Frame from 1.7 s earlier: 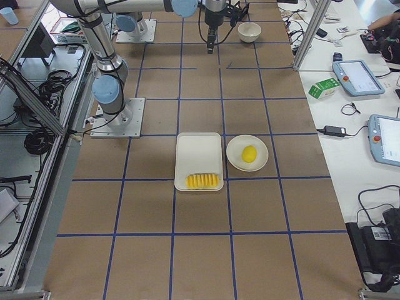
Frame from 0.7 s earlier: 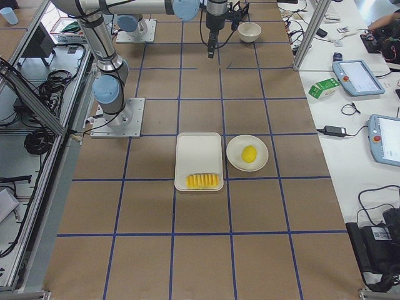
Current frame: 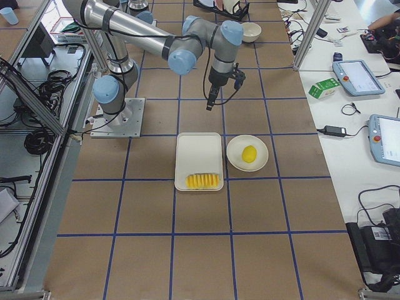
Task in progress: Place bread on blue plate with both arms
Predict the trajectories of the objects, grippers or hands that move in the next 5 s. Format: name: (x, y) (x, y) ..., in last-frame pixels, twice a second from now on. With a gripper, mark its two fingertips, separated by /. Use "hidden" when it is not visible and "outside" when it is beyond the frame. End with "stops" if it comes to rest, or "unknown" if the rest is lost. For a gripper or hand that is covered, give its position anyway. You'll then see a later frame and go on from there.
yellow ridged bread: (202, 181) (202, 181) (202, 181) (203, 178) (204, 172) (205, 166) (207, 148) (209, 120) (210, 99) (210, 79) (210, 73)
right gripper: (209, 111)/(210, 106) (211, 152)/(212, 147) (210, 178)/(211, 172) (209, 182)/(210, 177) (210, 175)/(211, 170) (211, 169)/(212, 164) (213, 149)/(213, 145) (214, 120)/(215, 117) (214, 100)/(215, 96) (214, 79)/(214, 76) (214, 73)/(215, 70)

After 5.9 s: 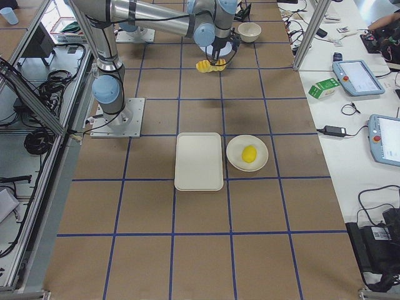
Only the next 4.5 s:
yellow ridged bread: (211, 66) (214, 63) (216, 60) (218, 58) (217, 59) (215, 61) stops
blue plate: (216, 46) (215, 53) (214, 60) (213, 65) stops
right gripper: (214, 65)/(215, 62) (216, 63)/(217, 60) (218, 60)/(219, 57) (220, 59)/(220, 56) (218, 61)/(219, 57) (217, 62)/(218, 59) (216, 63)/(217, 59) (216, 61)/(217, 57) (212, 60)/(213, 56) (208, 59)/(209, 55)

